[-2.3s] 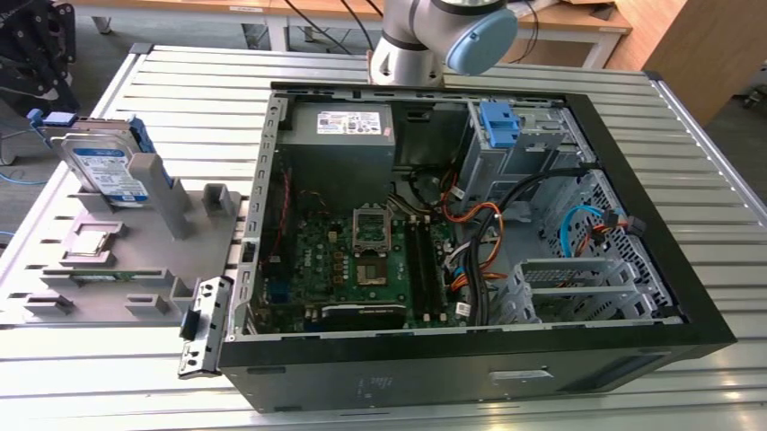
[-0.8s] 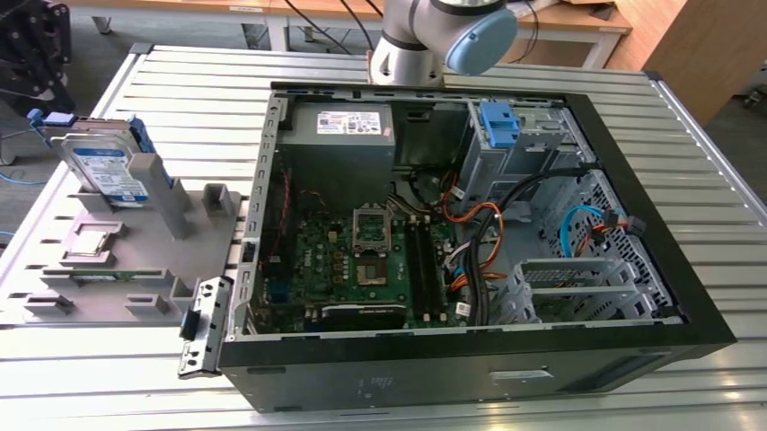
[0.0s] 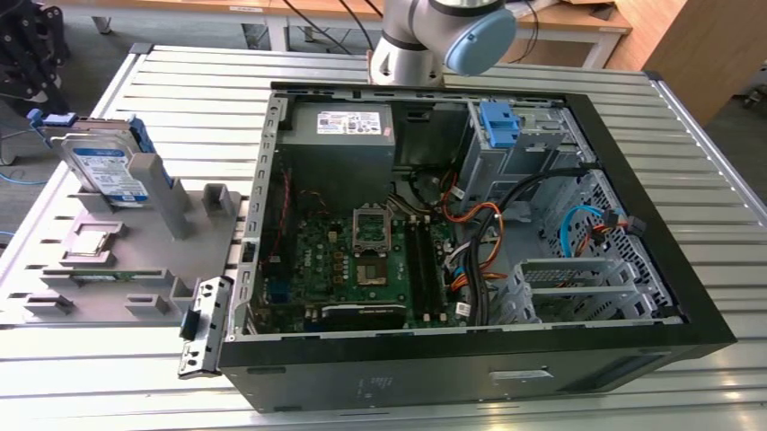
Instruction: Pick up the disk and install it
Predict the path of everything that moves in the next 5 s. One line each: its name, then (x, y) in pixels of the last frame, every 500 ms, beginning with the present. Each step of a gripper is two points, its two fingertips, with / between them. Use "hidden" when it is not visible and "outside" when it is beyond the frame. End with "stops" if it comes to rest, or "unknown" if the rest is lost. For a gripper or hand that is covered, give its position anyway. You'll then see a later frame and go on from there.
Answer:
gripper: (55, 112)/(55, 112) (54, 114)/(54, 114) (54, 114)/(53, 114) (54, 114)/(53, 114) (58, 109)/(49, 120) (63, 102)/(43, 125) (65, 98)/(39, 128) (66, 101)/(42, 131) (66, 104)/(44, 134) (65, 107)/(44, 137) (66, 111)/(47, 141)

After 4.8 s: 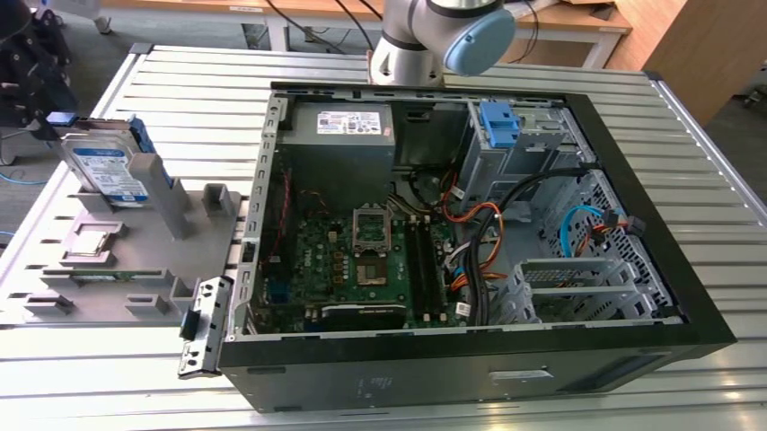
gripper: (66, 110)/(46, 139) (67, 113)/(48, 143) (67, 116)/(50, 146) (69, 118)/(52, 148) (72, 119)/(55, 149) (80, 120)/(64, 149) (92, 120)/(77, 150) (97, 121)/(82, 151) stops

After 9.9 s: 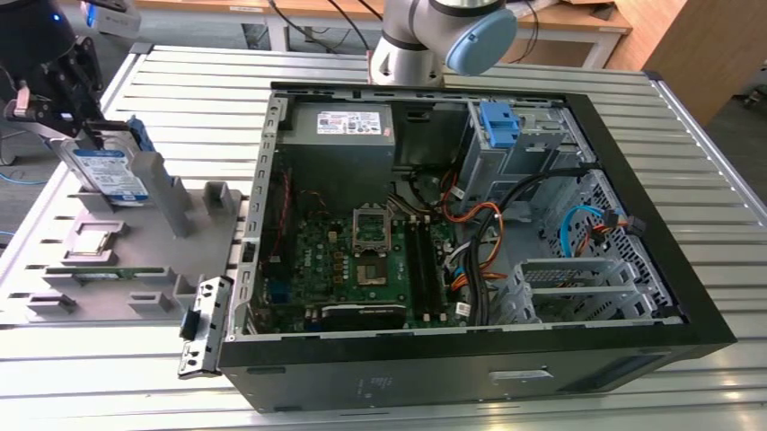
hard drive in blue caddy: (110, 162) (108, 158) (106, 154) (105, 153) (105, 152) (104, 151) (103, 149) (101, 146) (97, 140) (94, 134) (90, 127)
gripper: (97, 132)/(89, 148) (95, 129)/(87, 144) (93, 125)/(84, 140) (91, 121)/(82, 137) (91, 121)/(82, 137) (91, 121)/(82, 137) (90, 120)/(81, 136) (87, 115)/(78, 130) (82, 107)/(72, 122) (77, 99)/(68, 115) (72, 92)/(62, 107)

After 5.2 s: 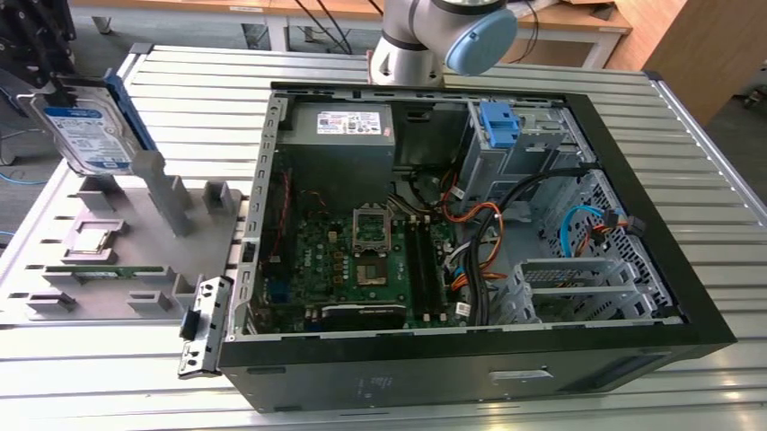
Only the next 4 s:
hard drive in blue caddy: (89, 125) (84, 116) (80, 107) (75, 96) (70, 86) (64, 76) (56, 66) (49, 52) (41, 39)
gripper: (70, 88)/(60, 103) (64, 77)/(53, 93) (57, 66)/(45, 82) (50, 54)/(38, 70) (42, 41)/(29, 57) (34, 28)/(21, 44) (26, 15)/(13, 31) (18, 1)/(3, 16) outside

